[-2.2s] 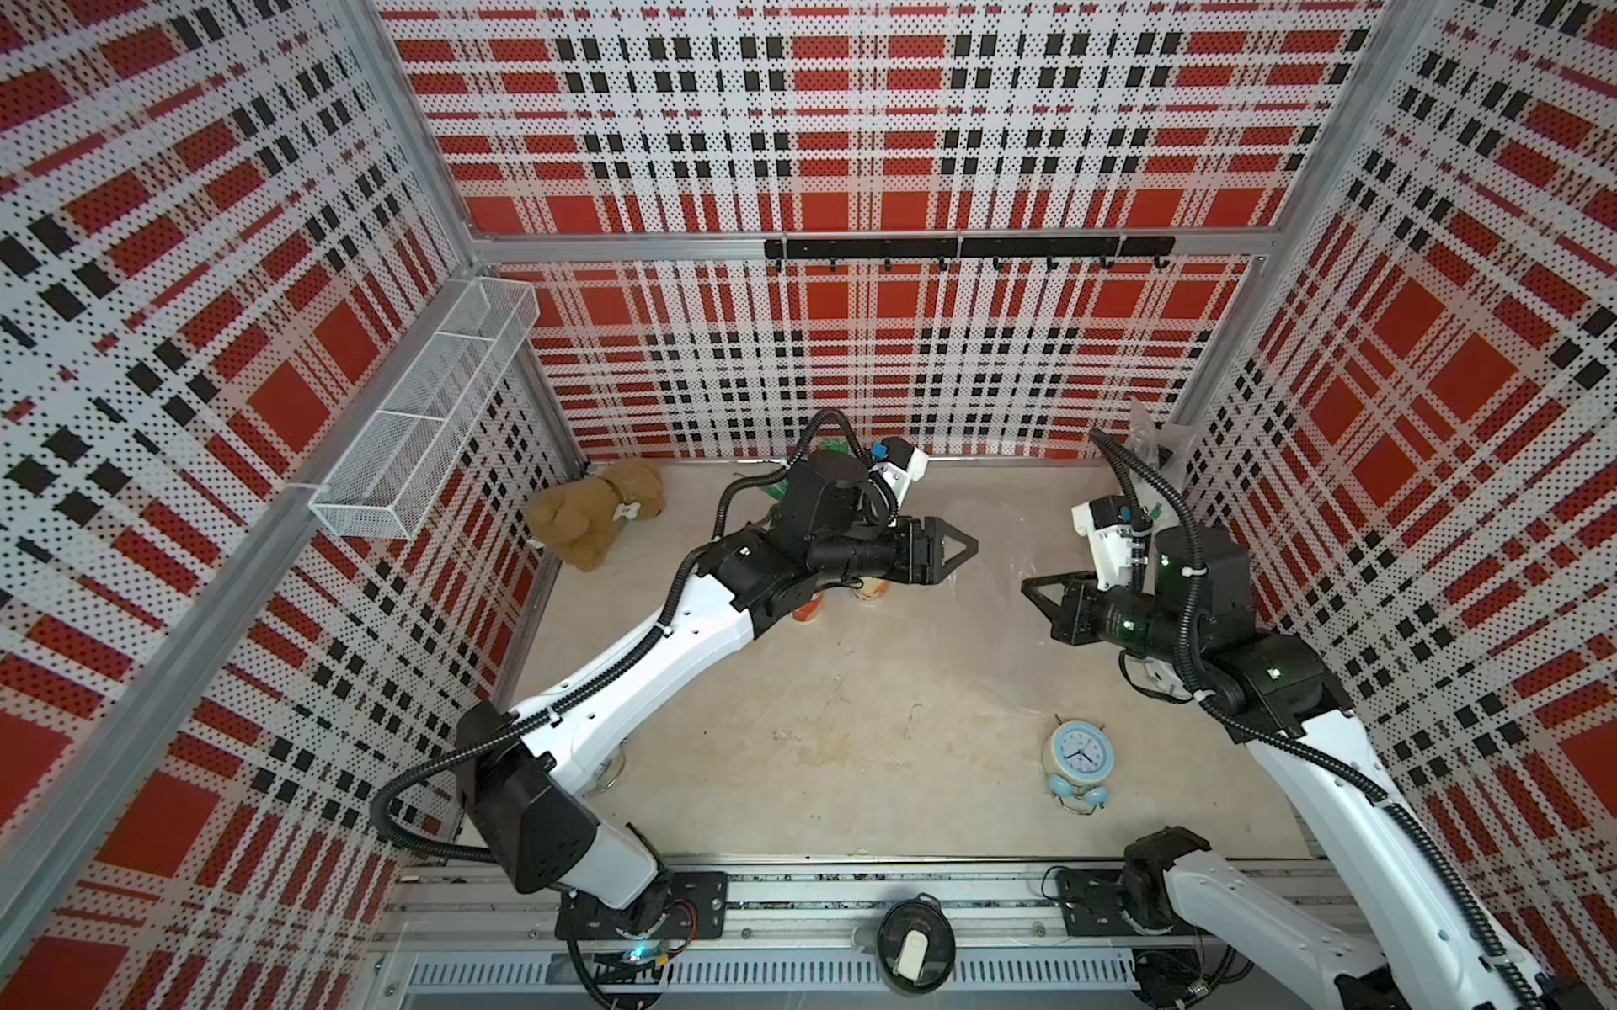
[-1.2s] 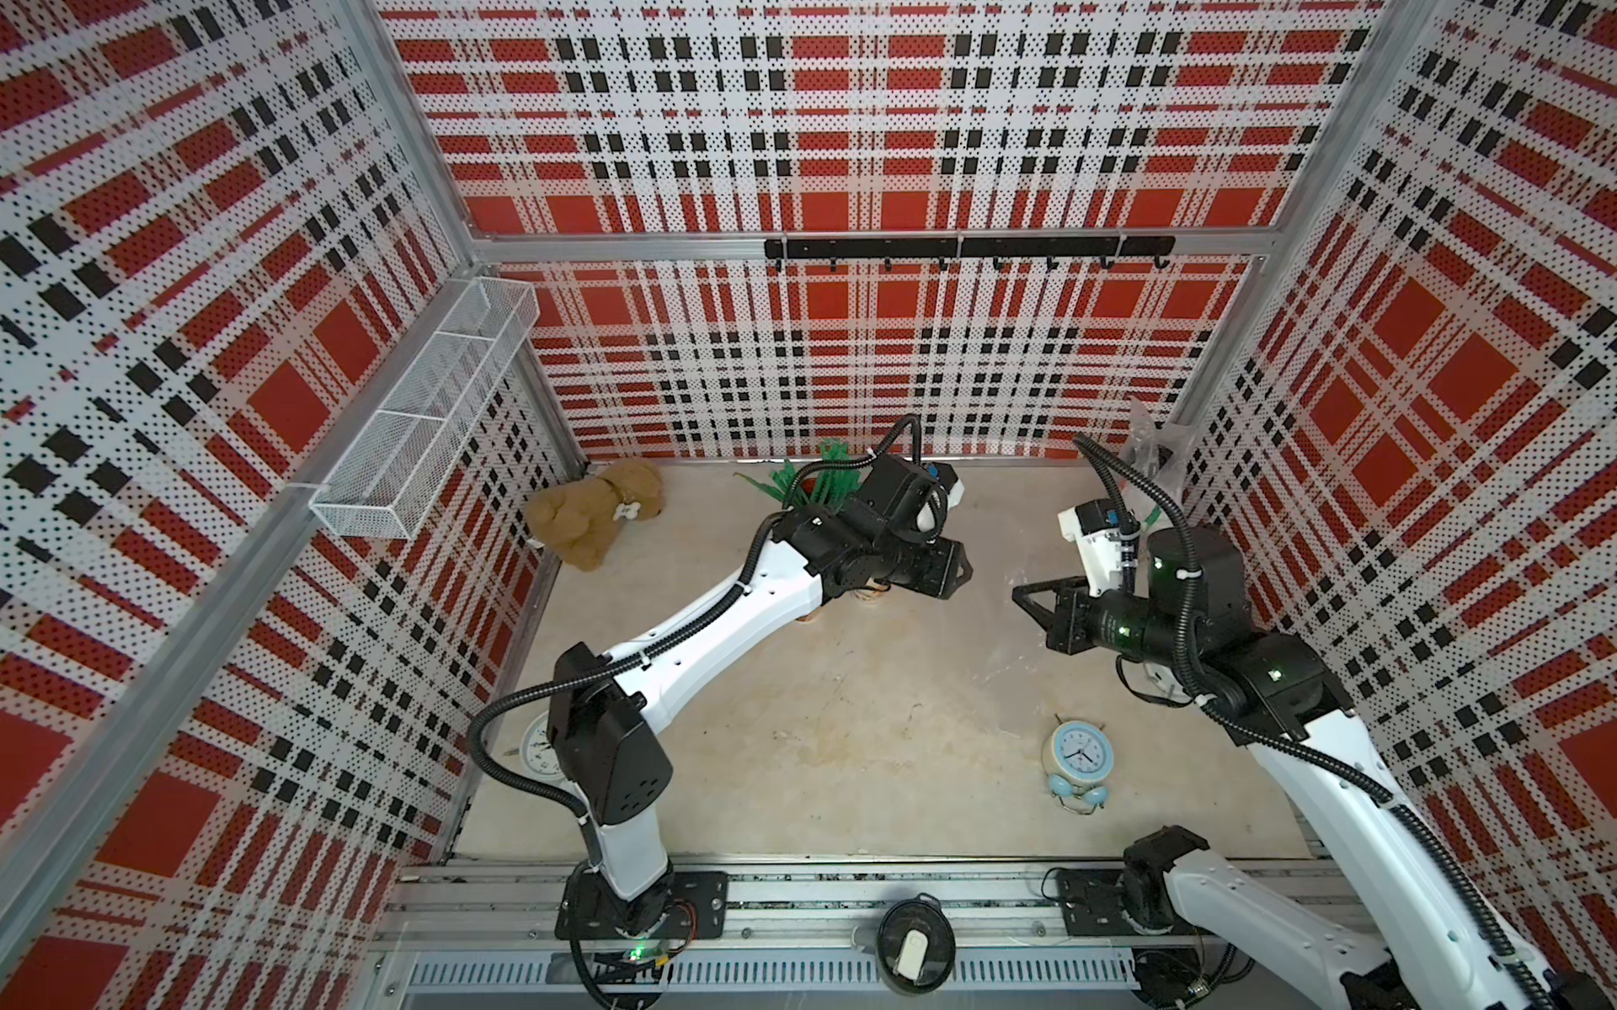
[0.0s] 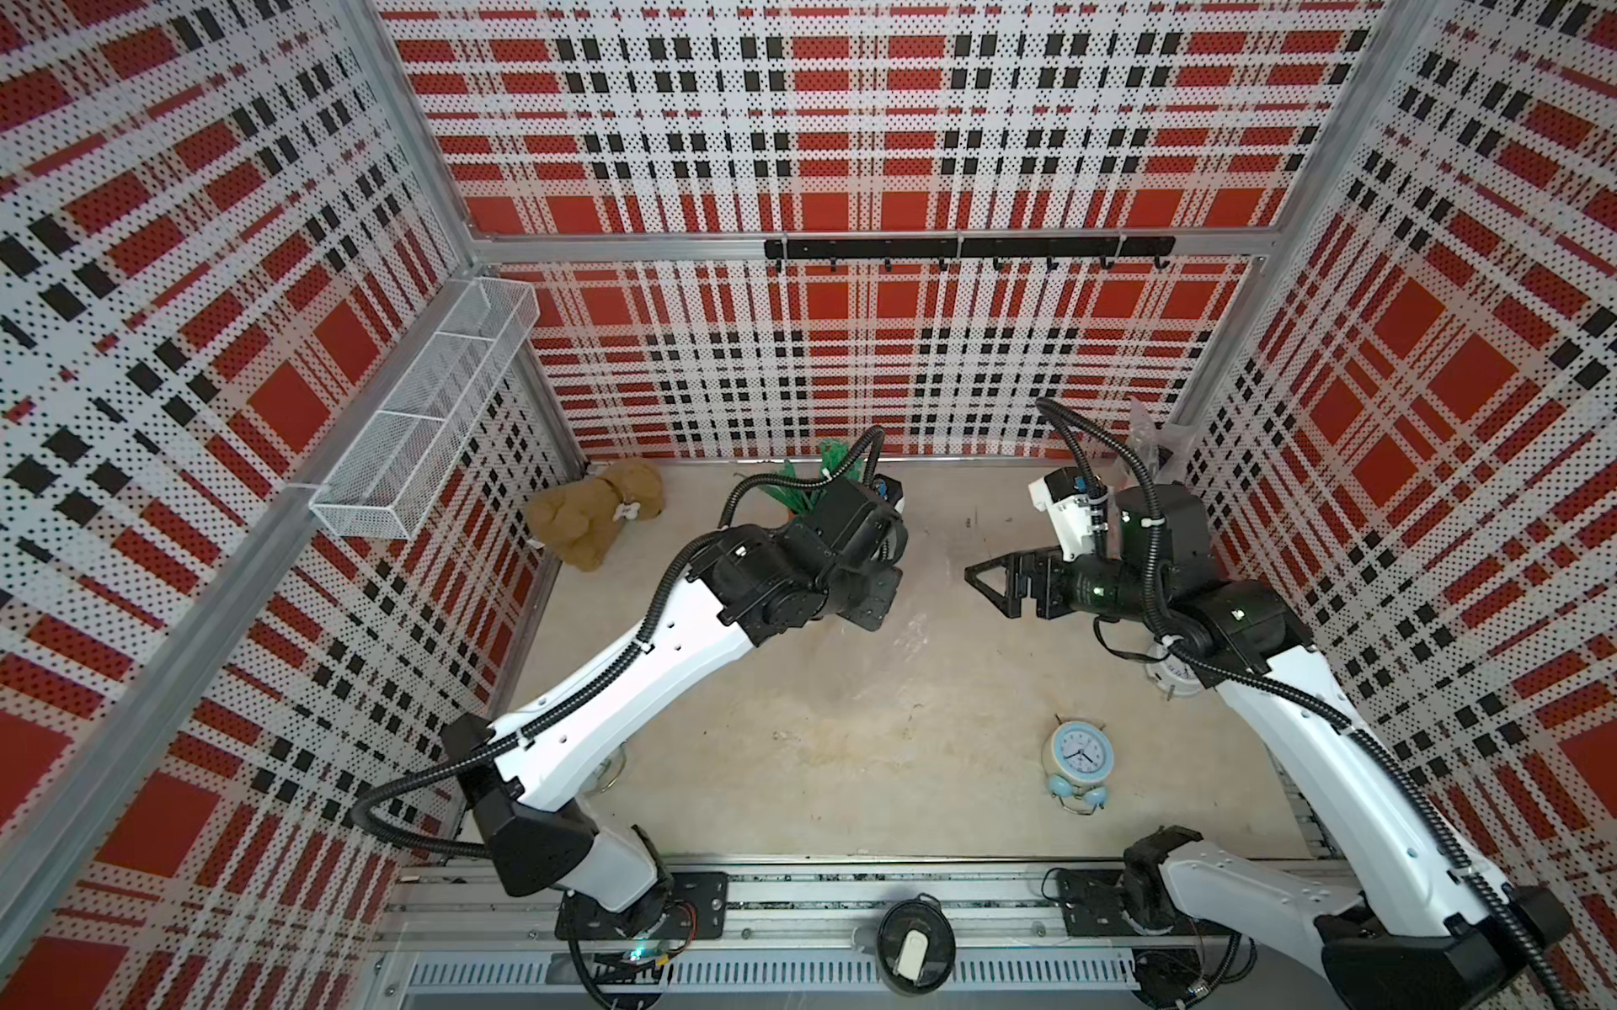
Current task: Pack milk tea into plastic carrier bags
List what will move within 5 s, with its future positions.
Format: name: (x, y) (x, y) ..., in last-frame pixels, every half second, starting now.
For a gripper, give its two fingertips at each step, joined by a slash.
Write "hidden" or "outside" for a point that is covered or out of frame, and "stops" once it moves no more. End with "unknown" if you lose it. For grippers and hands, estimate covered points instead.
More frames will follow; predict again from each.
clear plastic carrier bag: (874, 656) (793, 669) (763, 681) (753, 687) (753, 689) (756, 689) (765, 687) (818, 681) (868, 679) (878, 675) (887, 654)
cream milk tea cup with black lid: hidden (869, 555) (869, 555) (869, 555) (869, 555) (874, 552) (887, 544) (922, 518) (961, 510) (970, 537) (948, 593)
robot's left gripper: (874, 581)/(875, 582) (771, 580)/(772, 580) (730, 589)/(732, 590) (729, 597)/(730, 598) (735, 603)/(737, 604) (738, 603)/(739, 604) (756, 602)/(758, 603) (814, 596)/(815, 597) (870, 600)/(871, 601) (876, 596)/(878, 597) (870, 586)/(872, 586)
robot's right gripper: (965, 574)/(1013, 565) (888, 545)/(940, 529) (861, 530)/(914, 510) (853, 539)/(900, 517) (853, 537)/(892, 518) (855, 536)/(888, 519) (864, 536)/(899, 518) (917, 496)/(960, 475) (965, 502)/(1008, 477) (979, 537)/(1017, 511) (969, 580)/(1002, 556)

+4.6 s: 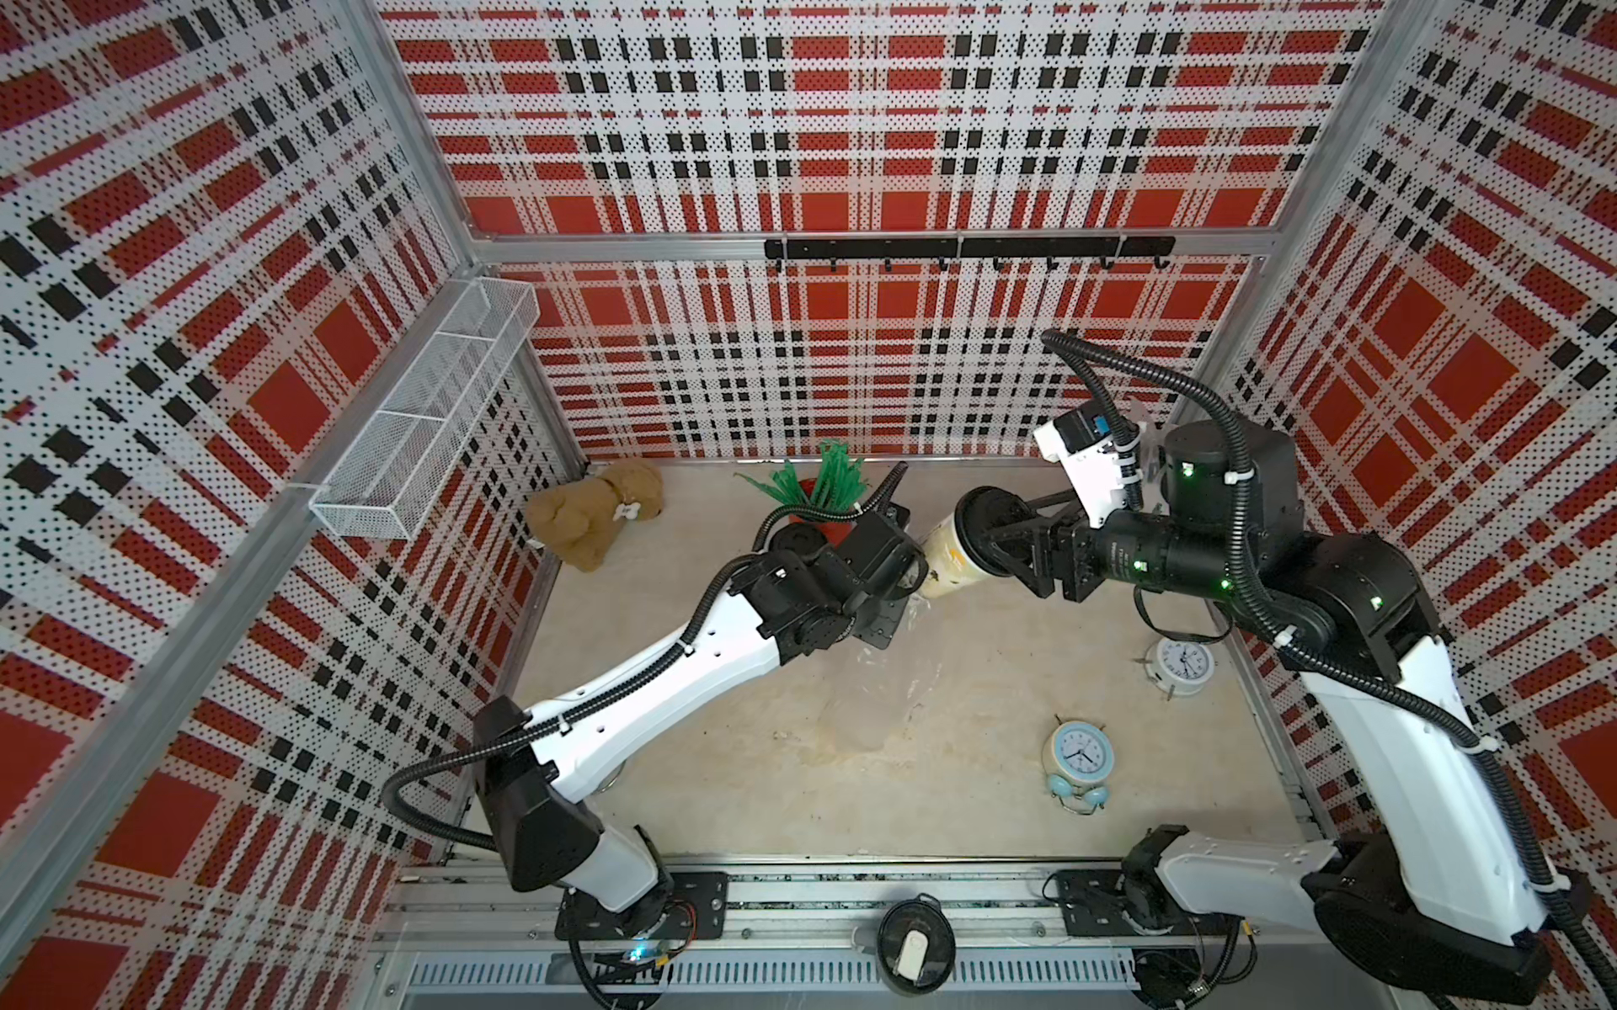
clear plastic carrier bag: (879, 674) (889, 649) (902, 641) (899, 642) (894, 644) (916, 642) (925, 635) (919, 646) (895, 649) (880, 651) (875, 656)
cream milk tea cup with black lid: (970, 543) (942, 606) (936, 617) (918, 618) (897, 627) (932, 602) (945, 620) (937, 644) (917, 650) (896, 655) (887, 667)
robot's left gripper: (874, 598)/(876, 598) (870, 585)/(871, 586) (871, 583)/(872, 583) (877, 586)/(878, 586) (869, 577)/(870, 577) (895, 578)/(896, 578) (903, 572)/(903, 571) (895, 577)/(896, 577) (875, 577)/(876, 576) (868, 577)/(869, 576) (862, 575)/(863, 574)
robot's right gripper: (978, 542)/(1015, 516) (970, 588)/(1002, 565) (954, 604)/(988, 581) (925, 607)/(961, 584) (897, 619)/(937, 592) (944, 591)/(990, 568) (957, 612)/(1001, 594) (932, 639)/(976, 621) (909, 643)/(951, 629) (881, 647)/(921, 634) (869, 649)/(909, 639)

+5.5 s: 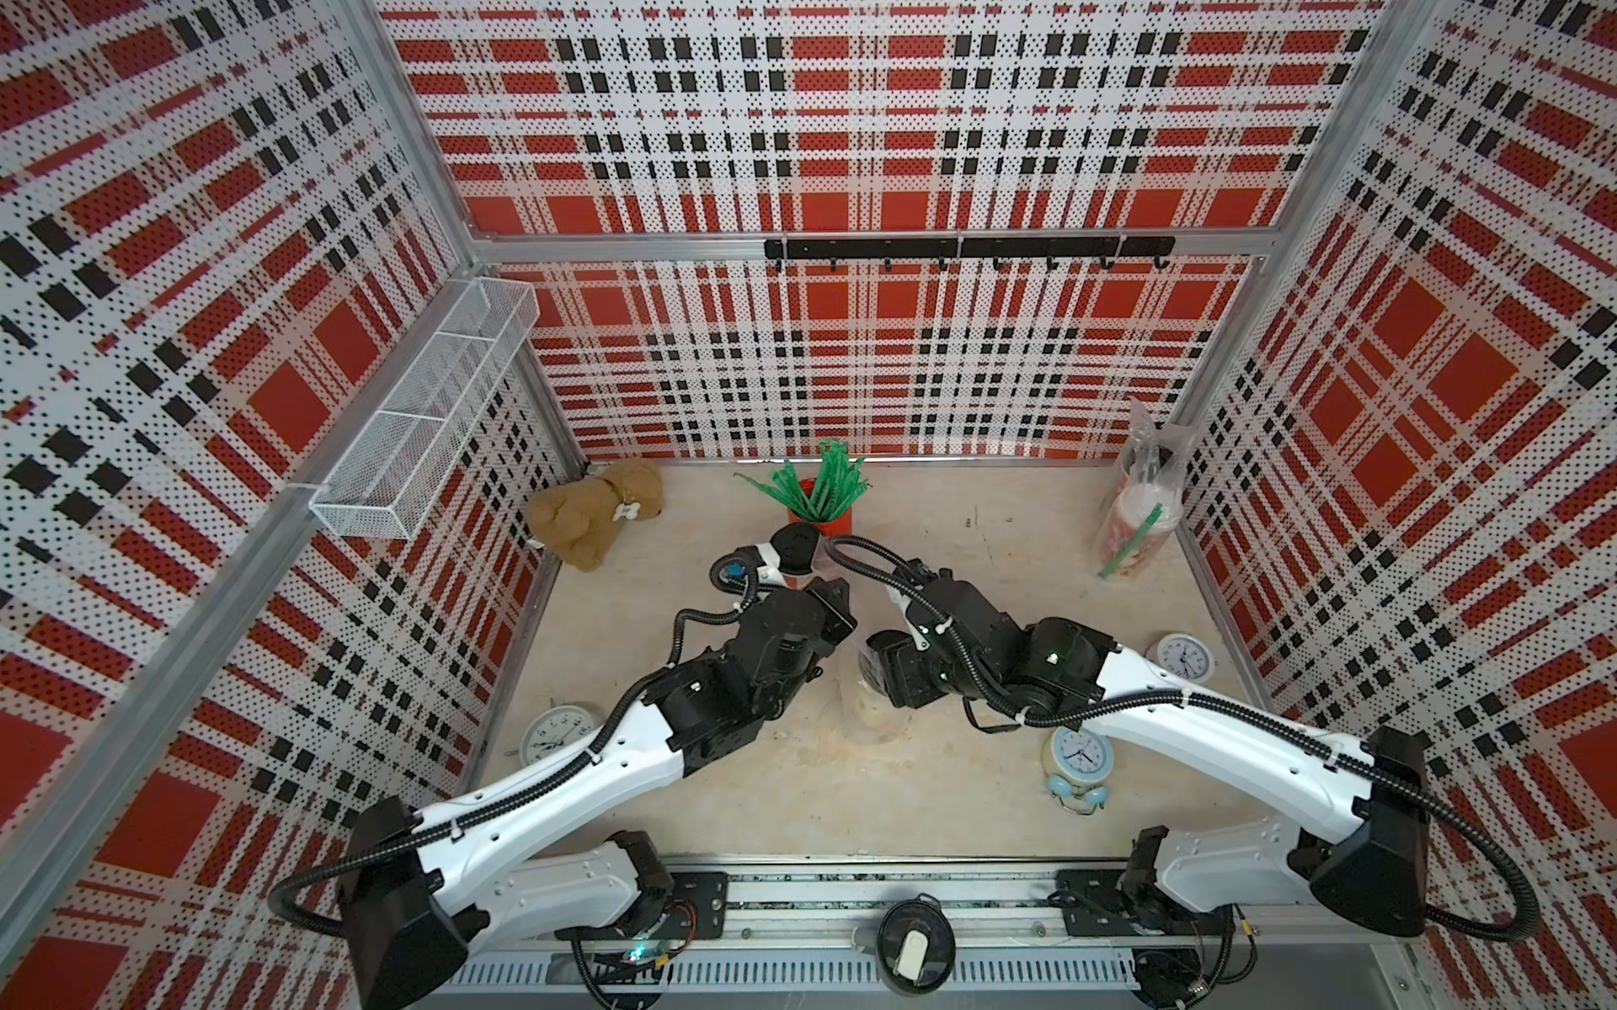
red milk tea cup with black lid: (801, 571) (801, 571) (801, 571) (801, 571) (801, 571) (801, 571) (801, 571) (805, 568) (808, 562) (832, 564) (861, 569)
robot's left gripper: (842, 585)/(842, 584) (825, 610)/(825, 609) (813, 629)/(814, 628) (797, 646)/(798, 646) (798, 648)/(799, 647) (800, 651)/(800, 650) (798, 649)/(798, 649) (794, 649)/(795, 649) (794, 649)/(795, 649) (800, 635)/(801, 634) (815, 621)/(816, 620)
robot's right gripper: (874, 667)/(916, 649) (867, 692)/(925, 662) (857, 605)/(921, 567) (797, 558)/(853, 521) (781, 557)/(833, 521) (775, 567)/(825, 532) (775, 565)/(824, 531) (781, 561)/(817, 536) (785, 557)/(821, 533) (825, 496)/(867, 466) (886, 533)/(929, 499)

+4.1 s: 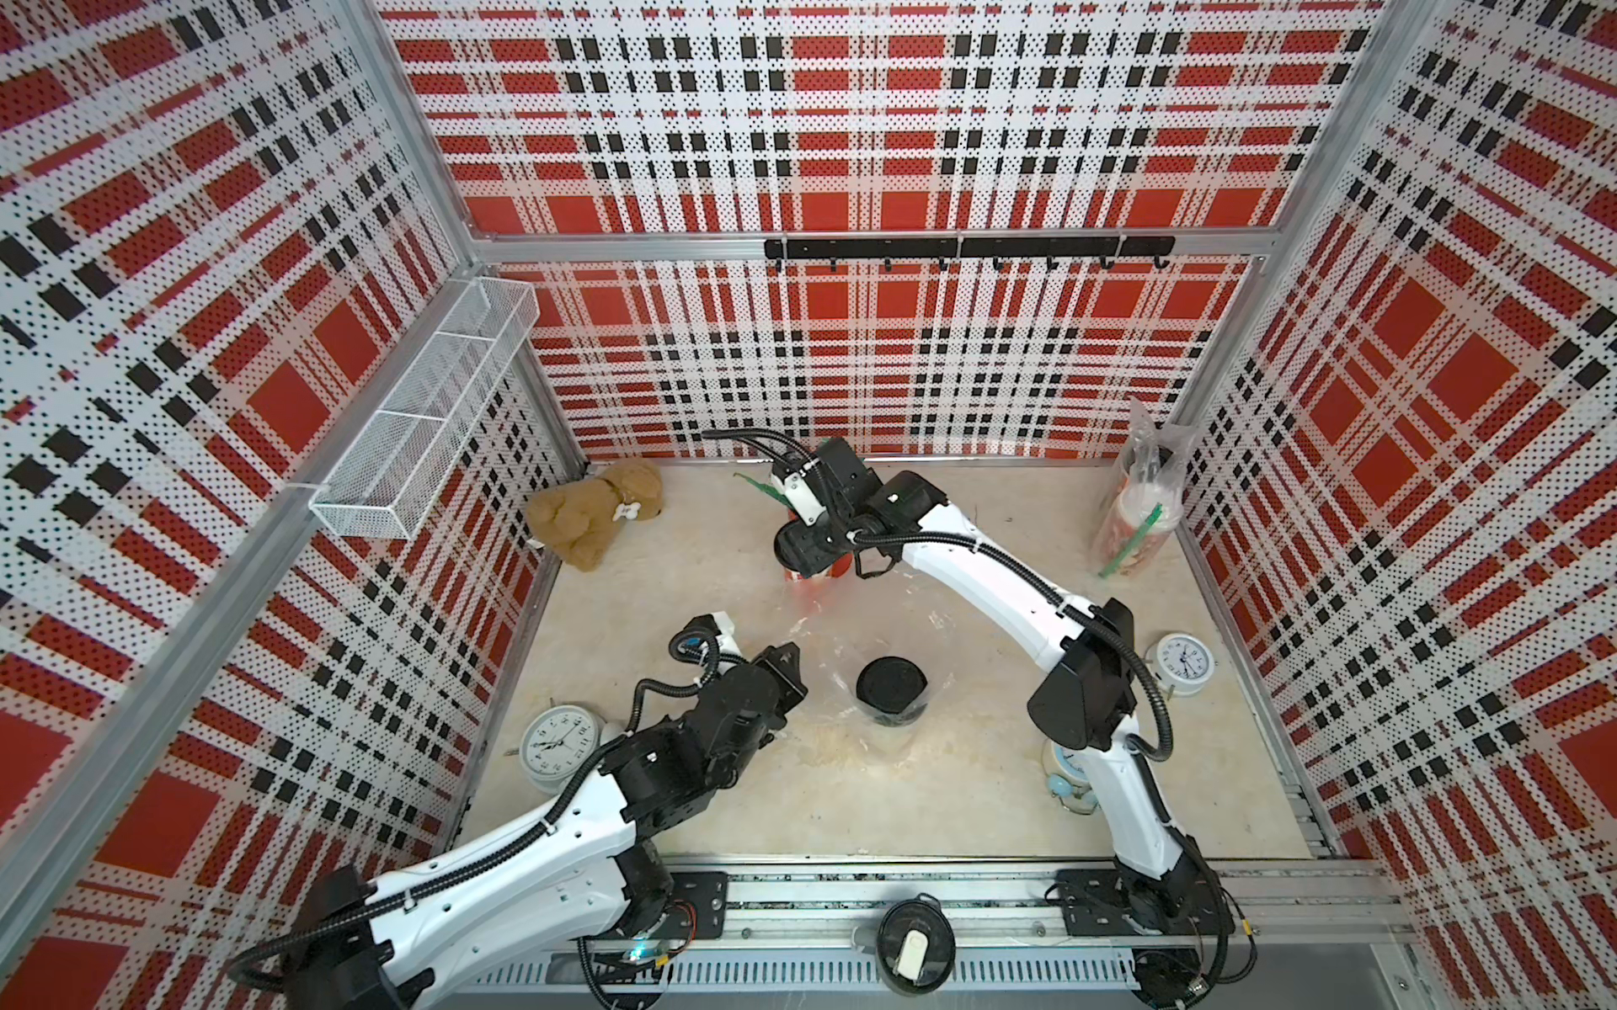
red milk tea cup with black lid: (808, 561) (838, 565) (867, 570) (883, 578) (881, 598) (877, 620) stops
robot's left gripper: (794, 649)/(795, 649) (803, 630)/(804, 630) (817, 619)/(818, 619) (818, 614)/(819, 614) (815, 606)/(815, 605) (811, 604)/(812, 603) (809, 604)/(810, 603) (811, 609)/(811, 608) (806, 620)/(806, 620) stops
robot's right gripper: (788, 551)/(824, 526) (841, 491)/(885, 460) (889, 545)/(931, 511) (871, 570)/(912, 540) (863, 594)/(903, 567) (865, 611)/(906, 588) (854, 614)/(911, 582) (869, 526)/(901, 510) (851, 498)/(876, 489) (844, 485)/(859, 481) (840, 488)/(857, 485)

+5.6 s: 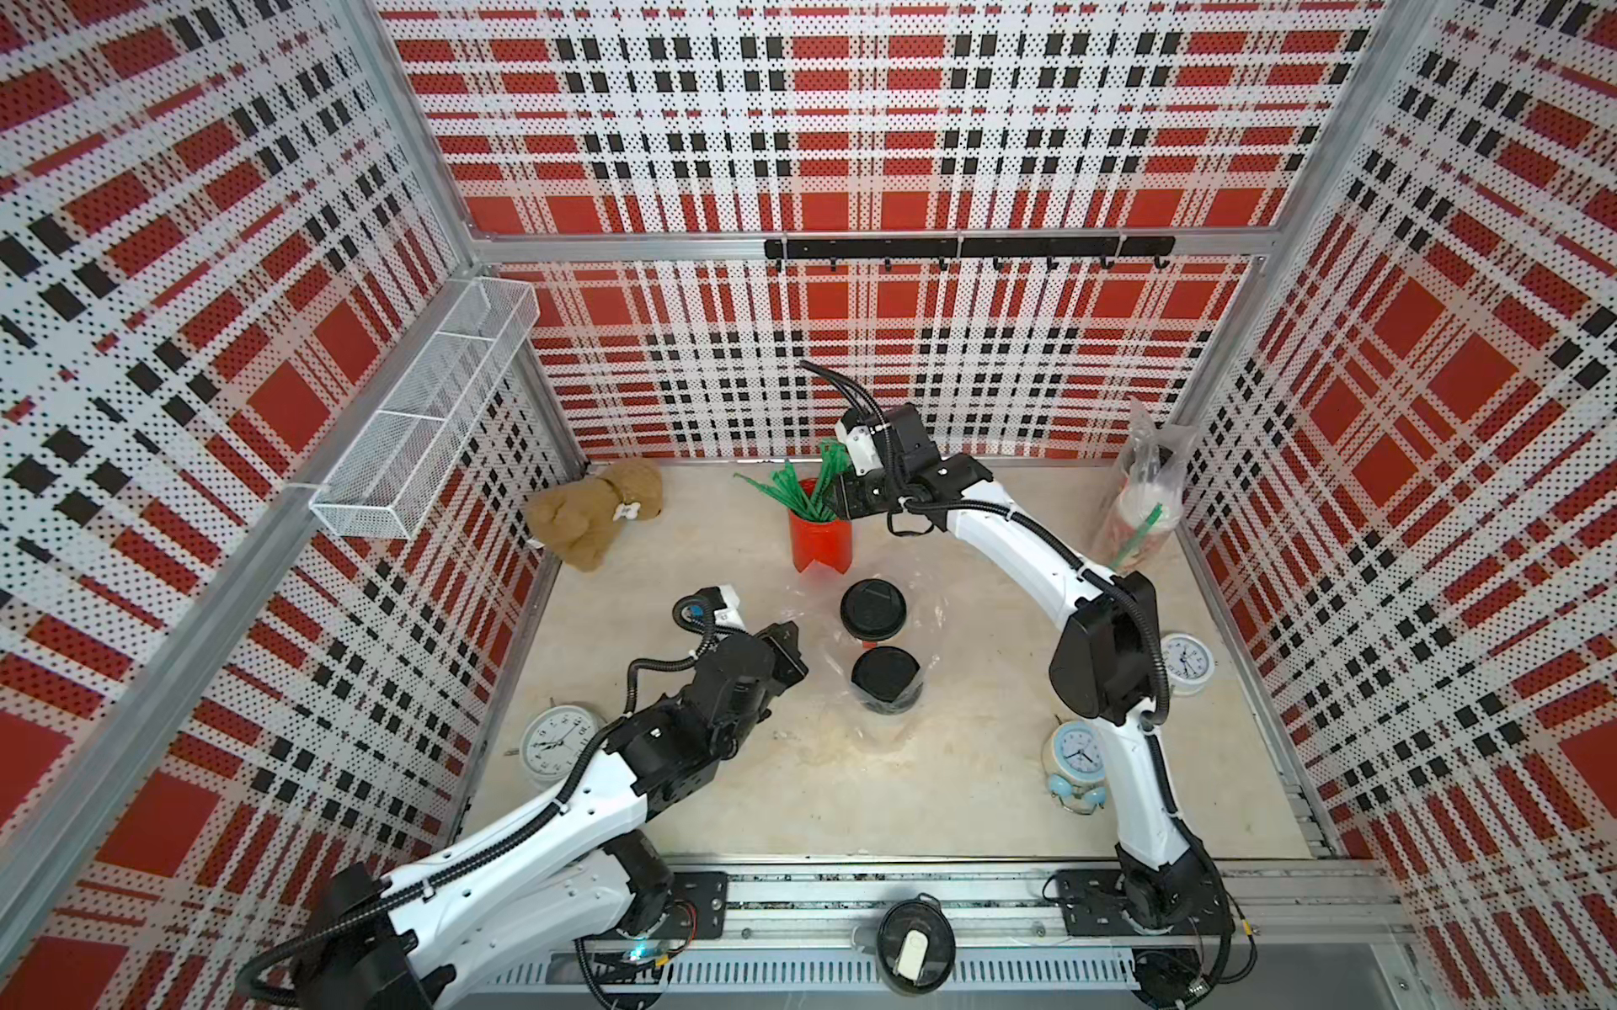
green wrapped straw: (836, 495) (836, 495) (831, 497) (838, 485) (864, 518) (876, 572) (859, 581) (852, 573) (849, 583) hidden hidden
robot's left gripper: (791, 627)/(793, 627) (785, 629)/(786, 628) (780, 631)/(781, 630) (783, 629)/(784, 629) (805, 606)/(805, 606) (830, 595)/(830, 594) (830, 594)/(830, 593) (832, 592)/(832, 592) (827, 594)/(828, 594) (813, 597)/(815, 596) (806, 602)/(807, 601)
robot's right gripper: (821, 497)/(842, 493) (811, 499)/(834, 494) (823, 493)/(825, 492) (839, 456)/(840, 455) (904, 480)/(906, 478) (899, 559)/(900, 557) (878, 551)/(879, 550) (865, 533)/(866, 532) (860, 543)/(862, 542) (845, 584)/(849, 580) (838, 565)/(864, 544)

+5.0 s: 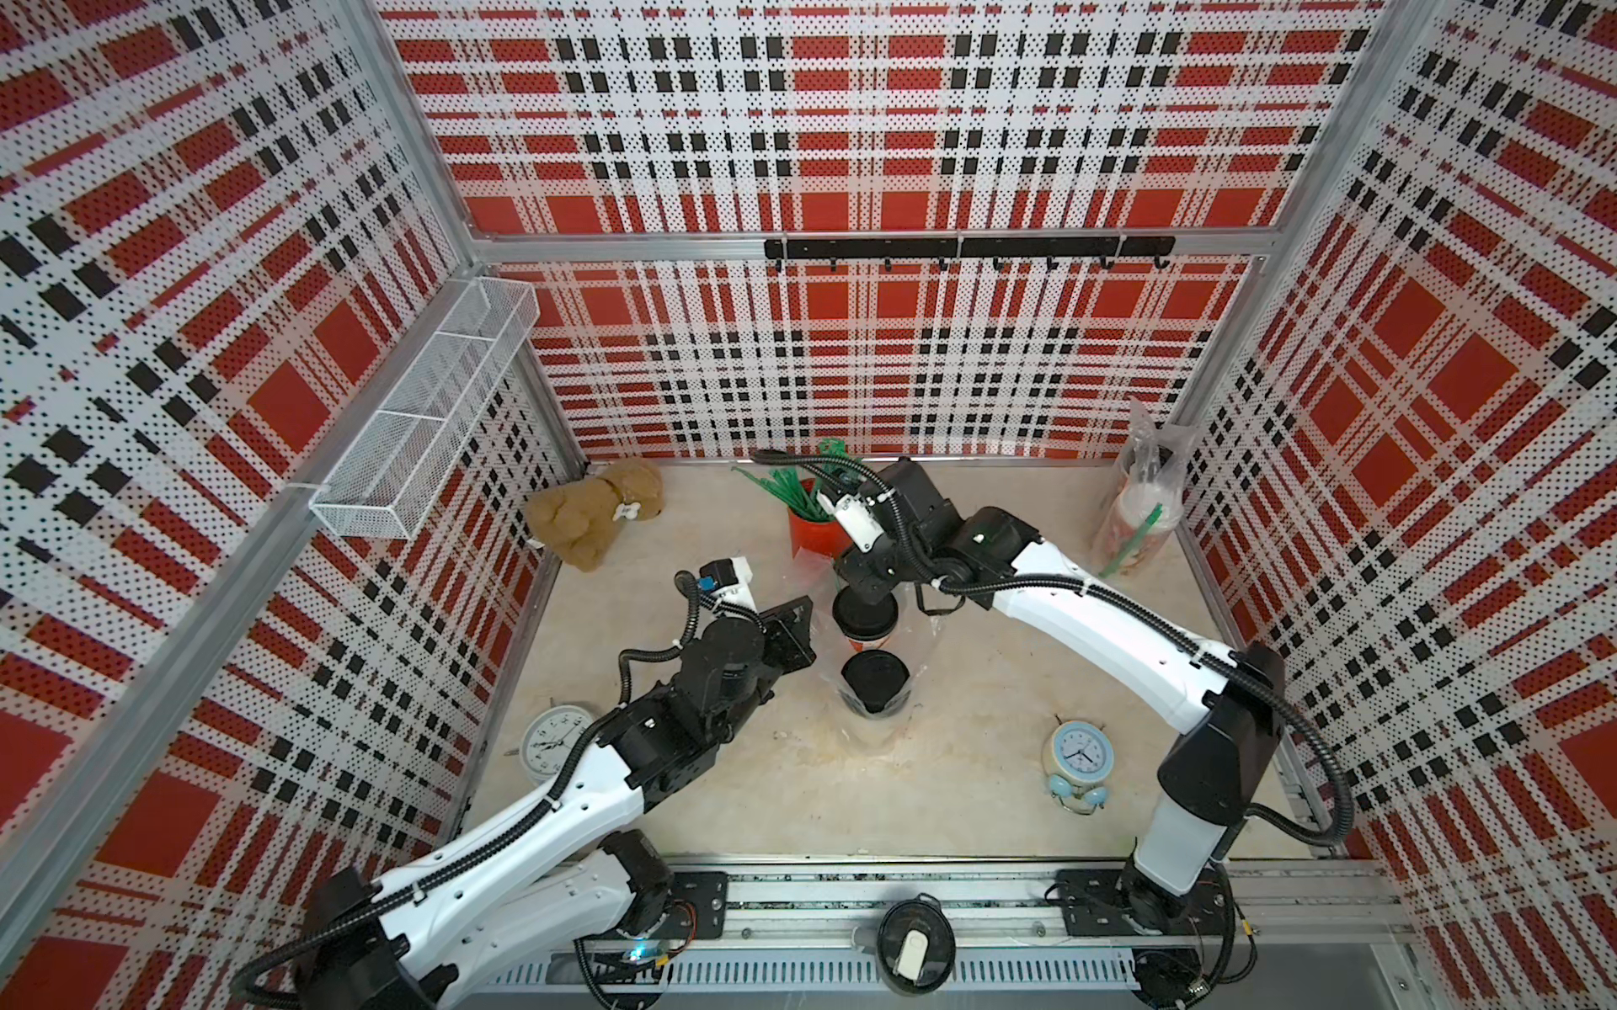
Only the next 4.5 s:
robot's right gripper: (838, 566)/(864, 544) (848, 484)/(856, 481) (843, 497)/(849, 496) (846, 506)/(855, 504) (847, 502)/(860, 501) (840, 489)/(850, 488) (834, 491)/(849, 490) (841, 506)/(852, 505) (847, 498)/(849, 498) (852, 492)/(853, 492)

